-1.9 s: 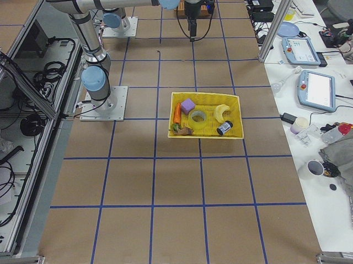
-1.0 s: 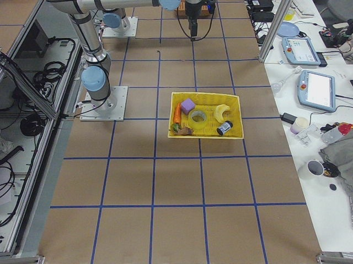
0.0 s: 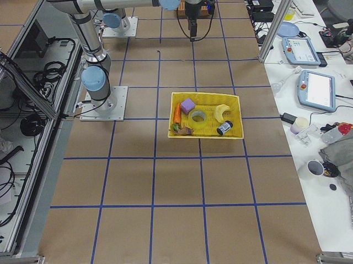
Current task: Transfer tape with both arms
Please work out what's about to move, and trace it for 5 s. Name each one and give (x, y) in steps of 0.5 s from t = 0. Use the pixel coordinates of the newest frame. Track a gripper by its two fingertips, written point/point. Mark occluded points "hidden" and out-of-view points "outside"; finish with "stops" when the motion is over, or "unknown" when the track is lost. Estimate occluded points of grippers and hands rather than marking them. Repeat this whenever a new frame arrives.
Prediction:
yellow tape roll: (197, 119) (197, 119) (197, 119) (197, 119) (197, 119) (197, 119) (198, 119) (199, 119) (203, 113) (214, 92) (216, 64)
robot's right gripper: (191, 30)/(192, 41) (190, 31)/(192, 42) (191, 32)/(193, 43) (198, 46)/(202, 57) (203, 80)/(210, 92) (203, 111)/(211, 123) (199, 118)/(205, 128) (199, 123)/(202, 126) (208, 120)/(209, 123) (221, 95)/(222, 98) (218, 67)/(220, 69)

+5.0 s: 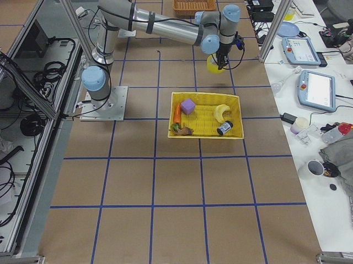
yellow tape roll: (216, 64) (214, 60) (213, 57) stops
robot's left gripper: outside/(183, 0) outside/(183, 0) outside/(184, 0) outside/(184, 0) outside/(184, 0) outside/(194, 4) (201, 15)/(203, 20) (209, 30)/(211, 36) (210, 41)/(212, 47) (208, 46)/(210, 53) (208, 50)/(209, 53)
robot's right gripper: (219, 68)/(220, 70) (218, 59)/(219, 61) (215, 58)/(215, 60) (212, 59)/(213, 61) (212, 45)/(216, 53) (202, 38)/(206, 48) (191, 33)/(193, 43) stops

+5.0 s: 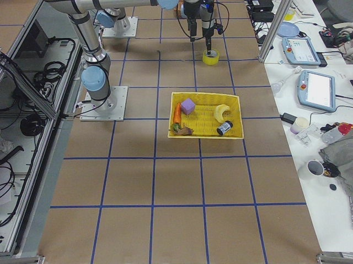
yellow tape roll: (211, 57) (211, 46) (212, 36) hidden hidden hidden hidden hidden hidden hidden hidden
robot's left gripper: (208, 49)/(209, 54) (209, 49)/(210, 50) (212, 29)/(212, 30) (207, 1)/(207, 3) outside outside outside/(192, 1) outside outside outside outside

